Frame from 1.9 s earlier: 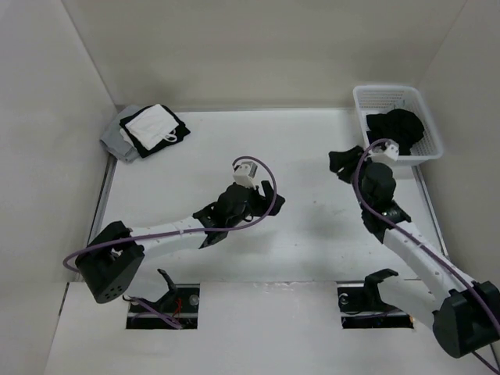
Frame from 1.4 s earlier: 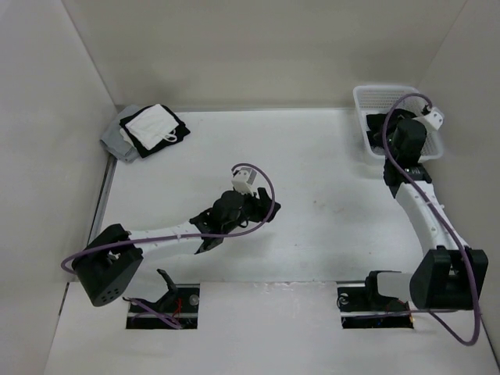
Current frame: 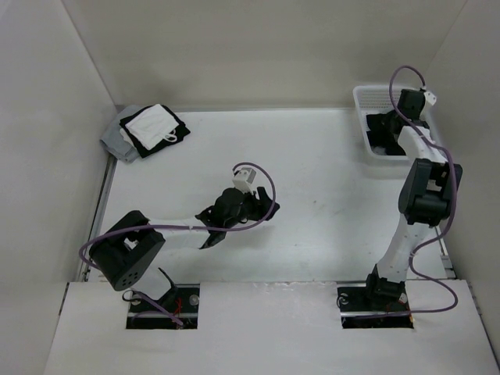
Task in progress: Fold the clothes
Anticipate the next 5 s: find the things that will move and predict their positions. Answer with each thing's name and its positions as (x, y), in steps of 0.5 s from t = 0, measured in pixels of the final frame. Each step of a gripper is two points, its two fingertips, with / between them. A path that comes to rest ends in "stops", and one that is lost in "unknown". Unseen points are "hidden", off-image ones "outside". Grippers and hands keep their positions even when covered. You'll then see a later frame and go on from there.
black tank top: (395, 132) (384, 106) (320, 187) (291, 223) (291, 223) (287, 209) (274, 150) (289, 194) (288, 165) (286, 186) (287, 202)
robot's left gripper: (266, 203)/(279, 205) (262, 199)/(275, 200) (213, 179)/(225, 173) (225, 206)/(237, 202) (247, 222)/(261, 222) (260, 228)/(264, 228) (252, 194)/(254, 194) (185, 150)/(188, 150) (190, 188)/(192, 188) (225, 185)/(228, 184) (241, 212)/(256, 215)
robot's right gripper: (391, 123)/(391, 123) (398, 69)/(398, 69) (316, 112)/(316, 112) (284, 207)/(284, 207) (304, 194)/(313, 198) (302, 190)/(309, 192) (299, 166)/(299, 166) (345, 117)/(345, 117) (310, 125)/(310, 125) (297, 123)/(297, 123) (296, 130)/(296, 130)

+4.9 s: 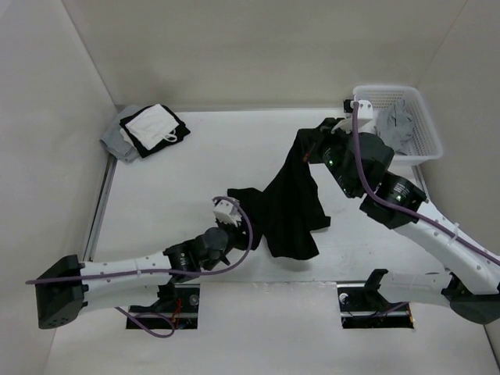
black tank top: (287, 203) (287, 200) (286, 198) (248, 225) (263, 209) (263, 201) (262, 195) (262, 195) (262, 195) (261, 190) (259, 166)
robot's left gripper: (250, 223)/(264, 228) (265, 237)/(283, 245) (275, 230)/(278, 231) (223, 199)/(224, 200) (231, 197)/(235, 198) (208, 152)/(221, 145) (219, 212)/(228, 209) (220, 223)/(230, 221) (226, 218)/(228, 218) (218, 202)/(220, 201) (209, 200)/(211, 200)
robot's right gripper: (300, 128)/(300, 128) (298, 129)/(298, 129) (303, 130)/(303, 130) (333, 159)/(333, 159) (306, 128)/(306, 128) (300, 115)/(310, 120) (287, 236)/(294, 236) (290, 233)/(293, 234) (288, 239)/(288, 239) (300, 222)/(300, 222) (312, 215)/(312, 215)

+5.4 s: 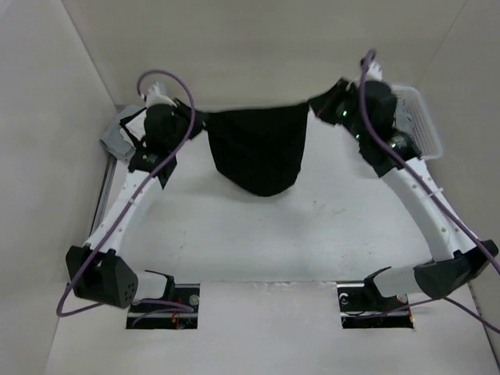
black tank top: (258, 146) (252, 144) (255, 192) (255, 194) (255, 194) (255, 194) (256, 194) (256, 195) (256, 195) (253, 194) (245, 189)
robot's left gripper: (206, 114)/(207, 113) (194, 141)/(196, 140) (191, 220)/(198, 213) (193, 229)/(196, 228) (192, 239)/(200, 235) (197, 237)/(200, 236) (195, 224)/(197, 223) (195, 229)/(197, 228) (196, 227)/(197, 226) (176, 179)/(178, 179) (99, 114)/(101, 113)
robot's right gripper: (308, 101)/(308, 101) (314, 152)/(314, 152) (305, 233)/(311, 235) (306, 231)/(312, 233) (302, 227)/(308, 229) (301, 223)/(307, 225) (302, 238)/(309, 241) (301, 256)/(308, 258) (301, 253)/(303, 254) (314, 198)/(314, 198) (379, 121)/(379, 121)

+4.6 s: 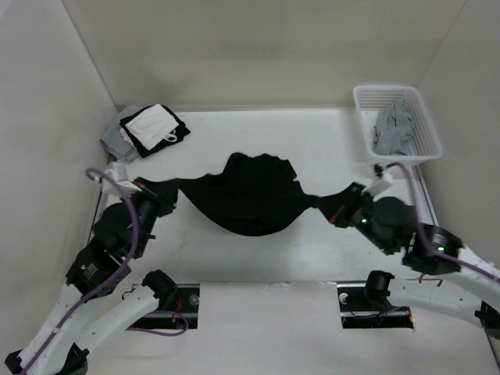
black tank top: (252, 194) (244, 188) (248, 145) (254, 121) (259, 141) (257, 195) (259, 185) (261, 161) (257, 146) (257, 149) (258, 153)
robot's left gripper: (176, 179)/(178, 178) (99, 114)/(101, 113) (165, 90)/(166, 88) (142, 32)/(143, 30) (187, 177)/(189, 175) (192, 222)/(194, 221) (192, 179)/(194, 177) (200, 121)/(201, 120) (202, 96)/(206, 91) (200, 168)/(205, 163) (194, 173)/(201, 167)
robot's right gripper: (314, 198)/(314, 198) (379, 121)/(379, 121) (323, 86)/(323, 86) (341, 36)/(341, 36) (316, 192)/(316, 192) (302, 270)/(302, 270) (321, 200)/(321, 200) (315, 135)/(315, 135) (308, 107)/(312, 110) (307, 168)/(307, 168) (309, 183)/(313, 185)

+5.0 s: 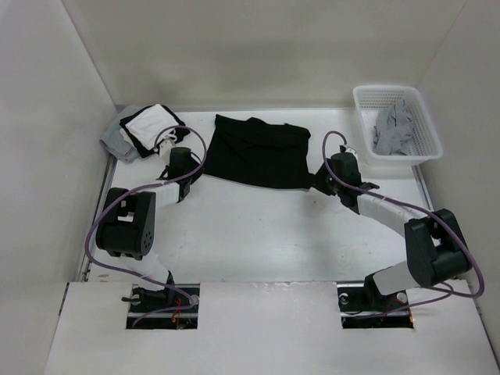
black tank top: (258, 153) (258, 153) (258, 153) (257, 159) (251, 171) (246, 174) (247, 177) (245, 204) (248, 224) (251, 210) (246, 186)
robot's left gripper: (194, 172)/(200, 166) (200, 173)/(205, 169) (202, 172)/(203, 171) (201, 173)/(202, 172) (190, 192)/(191, 191) (185, 200)/(186, 198) (186, 197)/(187, 196) (155, 159)/(156, 158) (181, 193)/(183, 192) (191, 163)/(192, 162) (188, 166)/(189, 165)
robot's right gripper: (310, 180)/(314, 182) (307, 184)/(311, 186) (308, 187)/(310, 188) (310, 185)/(310, 185) (314, 201)/(318, 204) (301, 204)/(308, 208) (305, 202)/(305, 202) (345, 181)/(345, 181) (321, 207)/(321, 207) (312, 163)/(312, 163) (311, 174)/(311, 174)

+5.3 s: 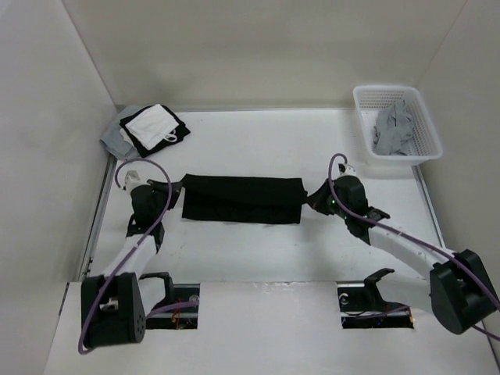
black tank top: (243, 199) (241, 214) (243, 218) (244, 222) (245, 224) (241, 217) (232, 201) (231, 201) (229, 203) (245, 208) (264, 213)
robot's left gripper: (179, 184)/(180, 182) (176, 184)/(177, 183) (184, 199)/(184, 197) (170, 217)/(175, 212) (216, 207)/(222, 204) (216, 213)/(222, 209) (217, 177)/(223, 172) (229, 213)/(235, 210) (226, 217)/(231, 214) (224, 206)/(229, 202) (224, 200)/(230, 197)
robot's right gripper: (306, 198)/(306, 198) (311, 206)/(311, 206) (312, 221)/(312, 221) (312, 237)/(318, 240) (297, 214)/(299, 215) (276, 205)/(276, 205) (288, 175)/(289, 175) (286, 213)/(295, 218) (275, 212)/(280, 215) (289, 214)/(289, 214) (296, 194)/(296, 194)

